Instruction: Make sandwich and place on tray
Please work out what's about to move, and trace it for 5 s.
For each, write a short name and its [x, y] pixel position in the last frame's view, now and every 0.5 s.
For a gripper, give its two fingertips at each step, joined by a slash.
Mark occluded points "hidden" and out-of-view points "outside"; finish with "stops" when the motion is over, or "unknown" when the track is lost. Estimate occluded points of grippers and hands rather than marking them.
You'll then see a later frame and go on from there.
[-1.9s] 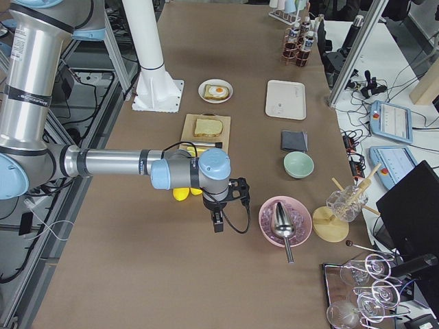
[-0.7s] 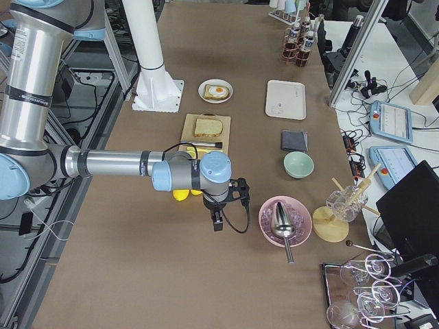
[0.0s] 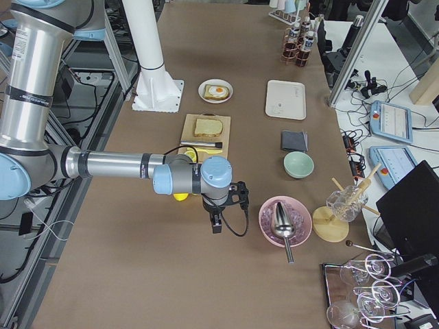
robot's right gripper: [212, 205]/[215, 228] [215, 202]/[218, 225] [223, 185]/[225, 206] [224, 154]/[223, 173] [220, 128]/[218, 145] [214, 119]/[211, 133] [209, 120]/[207, 130] [208, 125]/[207, 135] [208, 127]/[206, 136] stops

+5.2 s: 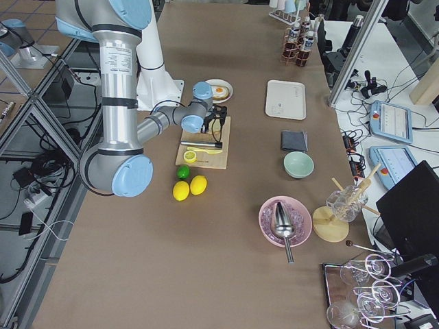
plain bread slice: [209, 127] [212, 110] [214, 95] [215, 89] stops
robot's left gripper: outside outside outside outside outside outside outside outside outside outside [239, 11]/[239, 14]
robot's right gripper: [207, 129]/[206, 130] [210, 111]/[210, 112] [212, 95]/[212, 96] [212, 86]/[212, 86] [215, 87]/[215, 88] [216, 89]/[216, 90] [217, 89]/[216, 90] [216, 89]/[215, 89] [217, 85]/[215, 93] [227, 86]/[223, 101] [237, 100]/[234, 116]

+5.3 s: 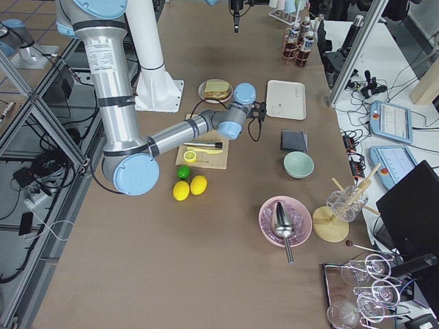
plain bread slice: [217, 87] [217, 87] [217, 87] [217, 87] [217, 87] [217, 88] [222, 87] [235, 83] [251, 80] [273, 82] [280, 85]
round white plate: [215, 91] [215, 91] [215, 91] [215, 91] [215, 91] [216, 92] [221, 91] [234, 87] [249, 84] [271, 86] [279, 89]
bread slice with fried egg: [216, 91] [216, 91] [216, 91] [216, 91] [216, 91] [217, 93] [222, 92] [235, 88] [251, 86] [273, 87] [280, 90]
robot's left gripper: [236, 30]/[236, 34] [225, 59]/[225, 64] [219, 72]/[218, 77] [218, 76]/[218, 80] [215, 79]/[215, 82] [214, 81]/[214, 82] [216, 81]/[216, 81] [225, 77]/[225, 77] [246, 74]/[246, 74] [268, 75]/[269, 75] [280, 79]/[280, 80]
robot's right gripper: [241, 113]/[238, 130] [237, 141]/[236, 160] [230, 161]/[230, 180] [227, 177]/[229, 198] [227, 186]/[230, 207] [227, 186]/[230, 207] [227, 185]/[230, 206] [227, 182]/[230, 203] [227, 181]/[231, 201] stops

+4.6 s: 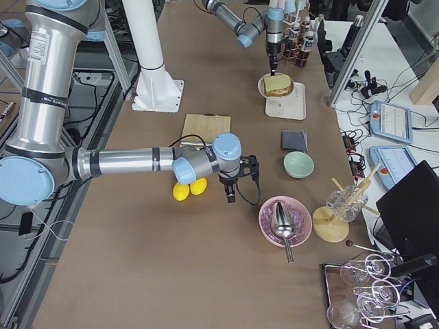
plain bread slice: [277, 82] [281, 85] [285, 89] [289, 92] stops
round white plate: [276, 86] [280, 89] [284, 92] [288, 95] stops
bread slice with fried egg: [277, 88] [281, 91] [285, 94] [289, 97] stops
robot's left gripper: [272, 76]/[272, 76] [281, 80]/[281, 81] [284, 83]/[284, 83] [284, 84]/[284, 84] [282, 84]/[282, 86] [275, 76]/[277, 80] [265, 59]/[266, 63] [261, 28]/[258, 34] outside/[252, 6] outside outside
robot's right gripper: [227, 178]/[230, 198] [228, 178]/[231, 198] [228, 178]/[231, 198] [228, 177]/[231, 198] [228, 175]/[231, 196] [228, 175]/[231, 195] [229, 178]/[231, 198] [230, 185]/[233, 206] [232, 192]/[236, 214] [232, 197]/[236, 219] [229, 201]/[233, 223]

